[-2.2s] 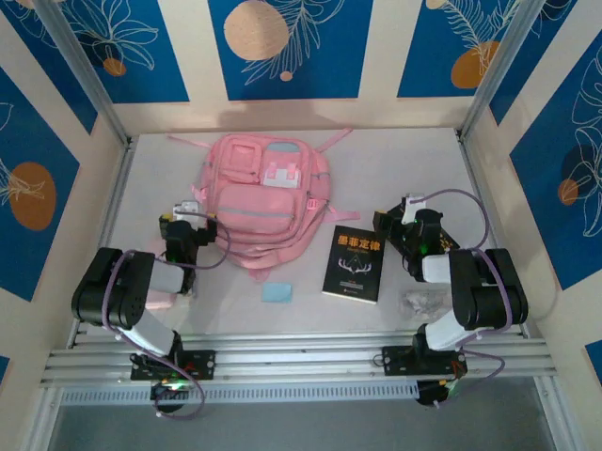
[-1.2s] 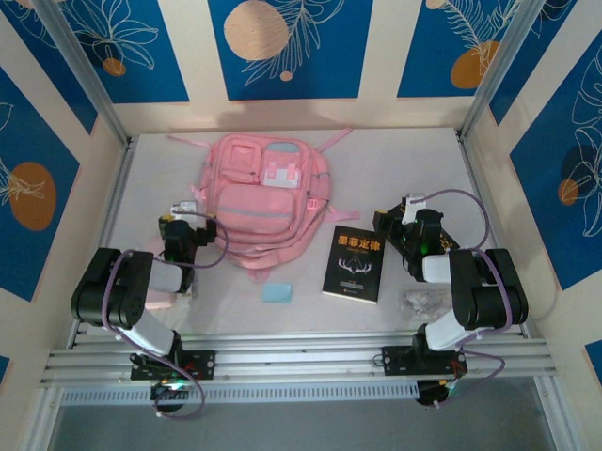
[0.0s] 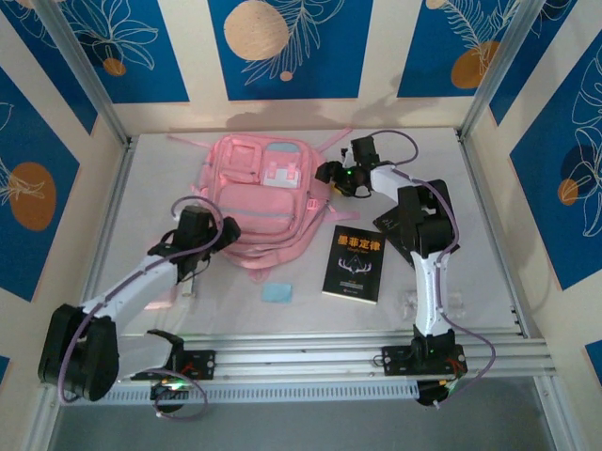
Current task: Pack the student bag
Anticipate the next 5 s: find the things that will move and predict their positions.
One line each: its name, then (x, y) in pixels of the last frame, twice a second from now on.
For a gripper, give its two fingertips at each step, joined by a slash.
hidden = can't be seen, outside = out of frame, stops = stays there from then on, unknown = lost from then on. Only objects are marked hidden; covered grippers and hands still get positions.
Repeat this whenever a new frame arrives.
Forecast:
pink backpack: (265, 198) (278, 191) (285, 181) (289, 172) stops
robot's left gripper: (206, 243)/(232, 227) (221, 243)/(247, 227) (232, 185)/(259, 177) (254, 194)/(280, 196) (276, 219)/(294, 222) (283, 217)/(294, 219) (284, 221)/(295, 223) (283, 228)/(296, 230) (291, 213)/(297, 214) (283, 215)/(283, 215) (270, 223)/(270, 223)
robot's right gripper: (317, 177)/(331, 186) (330, 184)/(330, 184) (331, 211)/(332, 212) (310, 206)/(310, 206) (308, 203)/(308, 204) (308, 203)/(308, 204) (310, 202)/(310, 202) (309, 200)/(309, 201) (308, 198)/(309, 199) (314, 200)/(314, 200) (323, 197)/(323, 197)

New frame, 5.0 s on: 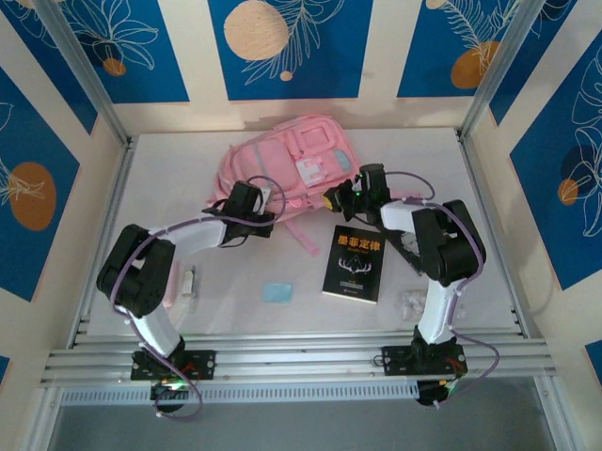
pink backpack: (287, 172) (284, 176) (285, 175) (286, 176) (289, 174) (291, 175) (291, 178) (291, 181) (289, 182) (276, 182) (277, 182)
robot's left gripper: (271, 223)/(271, 223) (293, 229)/(293, 229) (297, 228)/(297, 228) (282, 233)/(282, 233) (251, 229)/(251, 229) (281, 238)/(282, 238) (294, 235)/(294, 235) (292, 236)/(292, 236) (260, 234)/(260, 234) (283, 243)/(284, 243) (298, 227)/(299, 227)
robot's right gripper: (323, 196)/(324, 197) (329, 185)/(337, 202) (306, 203)/(314, 218) (309, 209)/(309, 210) (317, 203)/(317, 204) (334, 176)/(345, 192) (312, 207)/(326, 224) (312, 219)/(312, 219) (324, 216)/(324, 216) (335, 189)/(341, 195) (332, 211)/(345, 226)

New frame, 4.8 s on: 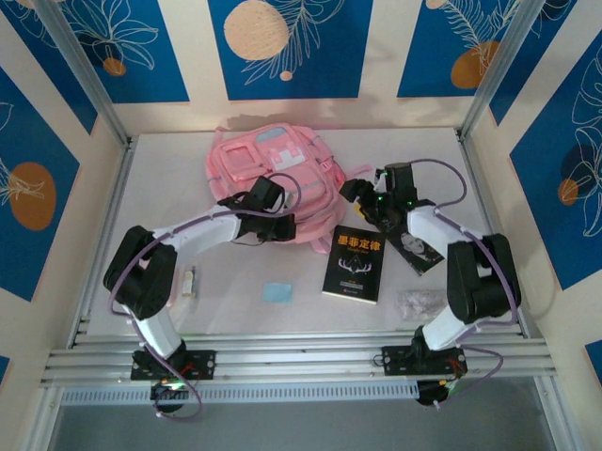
black book with antlers cover: (354, 264) (354, 264) (354, 264) (354, 264) (354, 264) (354, 264) (353, 264) (348, 261) (345, 258) (346, 247) (331, 212)
robot's left gripper: (293, 234)/(293, 234) (300, 227)/(301, 227) (262, 236)/(263, 236) (225, 217)/(226, 217) (207, 217)/(226, 212) (261, 226)/(281, 224) (315, 255)/(332, 257) (320, 263)/(333, 264) (319, 262)/(332, 264) (313, 255)/(331, 256) (280, 218)/(299, 212)
robot's right gripper: (340, 193)/(354, 207) (323, 220)/(326, 223) (326, 217)/(326, 218) (322, 216)/(322, 216) (310, 207)/(323, 218) (353, 218)/(377, 233) (364, 261)/(387, 275) (358, 255)/(371, 265) (356, 248)/(365, 257) (357, 246)/(358, 246) (342, 201)/(342, 201)

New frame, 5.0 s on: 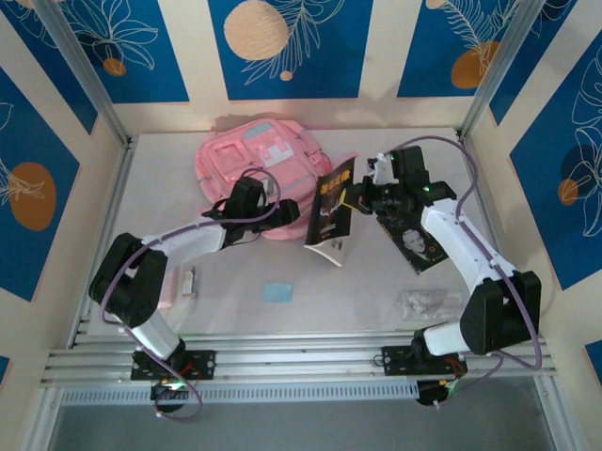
black book with antlers cover: (331, 212) (308, 213) (314, 215) (317, 214) (311, 201) (293, 161) (287, 164) (281, 167) (293, 166) (338, 161) (373, 165)
robot's left gripper: (280, 218)/(299, 212) (280, 219)/(296, 210) (285, 223)/(299, 215) (298, 218)/(302, 215) (294, 205)/(295, 204) (279, 167)/(279, 166) (275, 180)/(275, 179) (269, 180)/(269, 179) (269, 189)/(273, 182) (284, 185)/(301, 183) (281, 204)/(297, 213)
robot's right gripper: (341, 201)/(341, 201) (321, 209)/(321, 209) (330, 216)/(330, 217) (332, 217)/(332, 217) (329, 200)/(350, 216) (296, 196)/(310, 216) (289, 184)/(294, 203) (292, 186)/(294, 195) (297, 187)/(298, 190) (357, 173)/(358, 175) (385, 190)/(386, 192)

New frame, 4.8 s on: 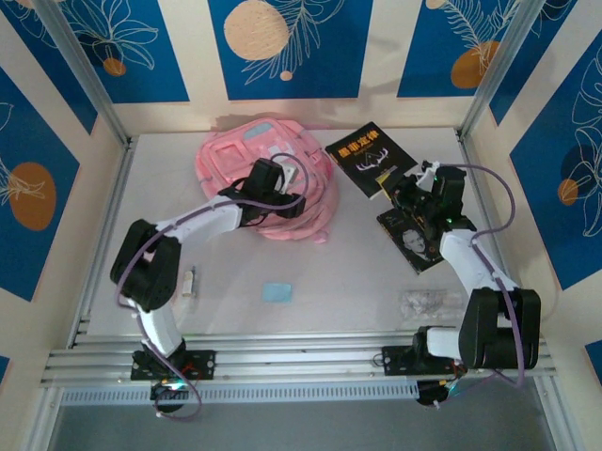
pink backpack: (267, 177) (267, 177) (267, 177) (269, 179) (272, 178) (274, 177) (271, 177) (269, 178) (254, 178) stops
black book with antlers cover: (372, 160) (374, 174) (383, 173) (385, 182) (345, 194) (291, 170) hidden hidden hidden hidden hidden
black book with portrait cover: (419, 235) (419, 235) (419, 235) (419, 235) (419, 235) (419, 235) (419, 235) (419, 235) (419, 235) (419, 235) (385, 231)
robot's left gripper: (284, 197)/(302, 203) (281, 205)/(293, 212) (287, 205)/(287, 205) (276, 178)/(276, 178) (274, 161)/(275, 161) (277, 154)/(277, 154) (273, 155)/(273, 155) (267, 164)/(268, 164) (244, 193)/(262, 188) (272, 219)/(299, 213) (285, 221)/(310, 213)
robot's right gripper: (380, 180)/(381, 183) (385, 193)/(386, 195) (392, 194)/(394, 196) (393, 202)/(394, 204) (361, 212)/(363, 213) (304, 182)/(306, 184) (284, 179)/(291, 188) (325, 170)/(335, 183) (401, 182)/(428, 199) (428, 203)/(451, 224) (399, 217)/(420, 238)

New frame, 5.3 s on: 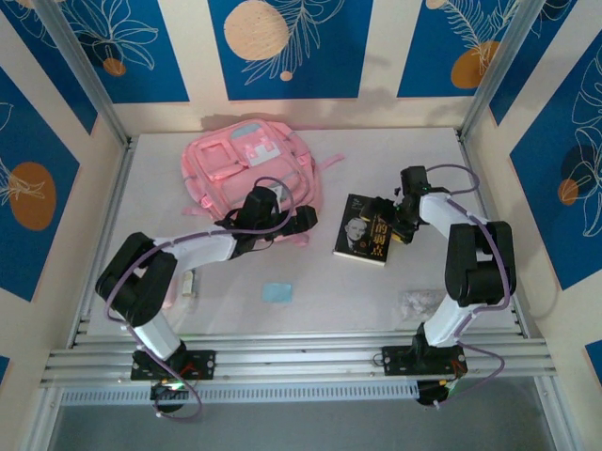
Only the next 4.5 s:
black book with portrait cover: (365, 229) (356, 226) (347, 223) (338, 217) (329, 208) (321, 198) (315, 215) stops
robot's left gripper: (291, 223)/(316, 217) (295, 226)/(318, 220) (296, 228)/(318, 222) (297, 228)/(319, 222) (296, 217)/(315, 209) (284, 212)/(300, 199) (276, 213)/(292, 199) (276, 215)/(295, 205) (294, 220)/(305, 215) (303, 221)/(305, 220)
robot's right gripper: (366, 218)/(392, 234) (363, 221)/(386, 232) (360, 207)/(372, 216) (360, 212)/(361, 212) (358, 193)/(358, 193) (326, 166)/(326, 166) (327, 204)/(327, 204) (338, 217)/(338, 217) (336, 219)/(336, 219) (338, 218)/(342, 221)

